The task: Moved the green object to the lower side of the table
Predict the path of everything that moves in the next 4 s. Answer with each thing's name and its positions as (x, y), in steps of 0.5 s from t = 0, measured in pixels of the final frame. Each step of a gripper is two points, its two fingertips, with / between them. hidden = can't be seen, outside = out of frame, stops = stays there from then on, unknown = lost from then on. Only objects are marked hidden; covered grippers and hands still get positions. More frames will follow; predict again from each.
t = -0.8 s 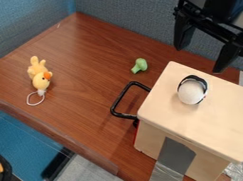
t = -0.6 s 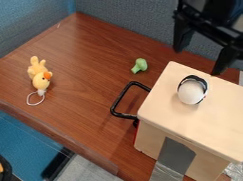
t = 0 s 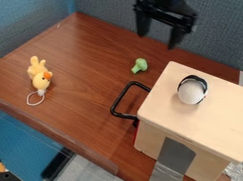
green toy broccoli: (140, 66) (140, 66) (140, 66) (137, 67) (124, 71) (110, 75) (96, 87) (81, 100) (71, 108)
black robot gripper: (141, 37)/(170, 49) (134, 44)/(159, 56) (126, 56)/(147, 65) (123, 66)/(145, 73) (112, 73)/(132, 80) (101, 79)/(120, 86) (87, 91)/(105, 98) (72, 104)/(89, 111) (63, 112)/(80, 119)

